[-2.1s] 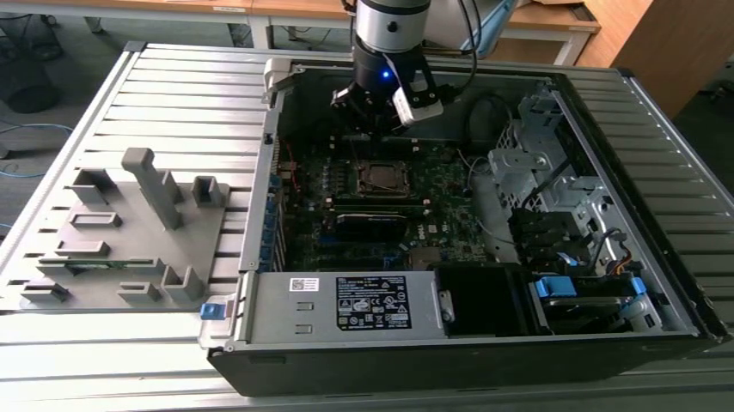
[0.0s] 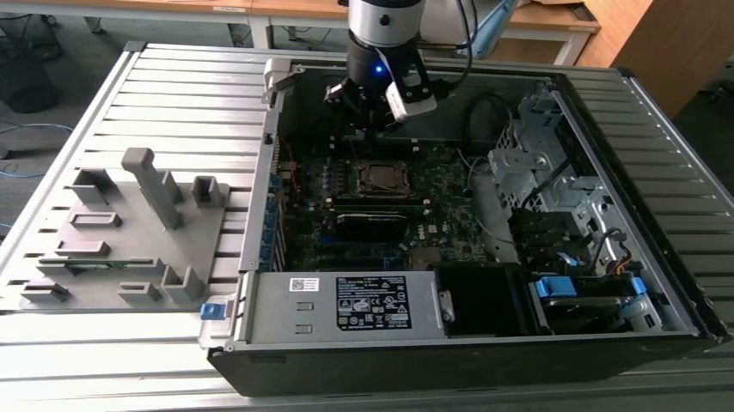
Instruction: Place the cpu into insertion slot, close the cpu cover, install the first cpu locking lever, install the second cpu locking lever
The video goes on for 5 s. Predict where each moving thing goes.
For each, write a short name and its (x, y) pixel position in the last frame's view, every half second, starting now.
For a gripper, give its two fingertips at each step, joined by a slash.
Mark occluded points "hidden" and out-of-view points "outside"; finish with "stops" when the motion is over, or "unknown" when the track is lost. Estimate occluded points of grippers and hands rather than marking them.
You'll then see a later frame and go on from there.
gripper: (371, 150)/(371, 150) (361, 150)/(360, 150) (352, 151)/(352, 151) (349, 148)/(349, 148) (346, 147)/(346, 147) (344, 145)/(344, 144) (343, 144)/(342, 144) (342, 139)/(341, 139) stops

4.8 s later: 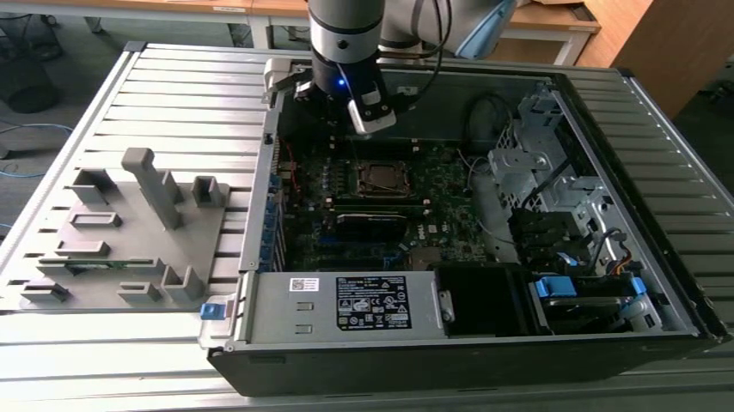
metal CPU locking lever: (353, 145) (357, 144) (366, 146) (377, 151) stops
gripper: (343, 137)/(343, 137) (351, 137)/(351, 137) (361, 137)/(361, 137) (366, 137)/(366, 137) (366, 139)/(366, 139) (367, 143)/(366, 143) (367, 144)/(367, 144) (368, 144)/(368, 144) (370, 144)/(369, 144) (371, 144)/(370, 144) (386, 149)/(386, 149)

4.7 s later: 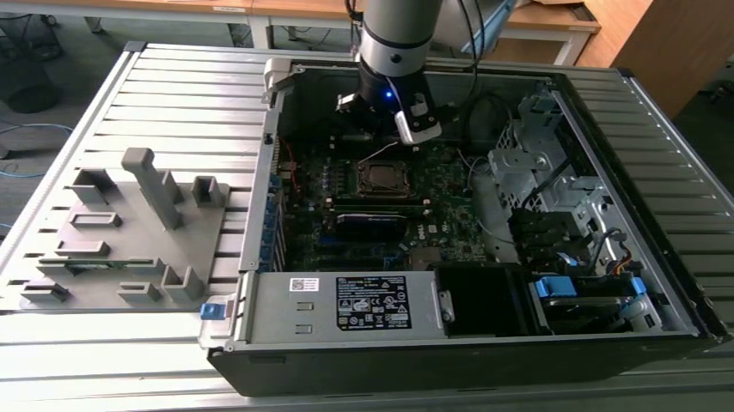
gripper: (373, 145)/(373, 145) (386, 149)/(386, 149) stops

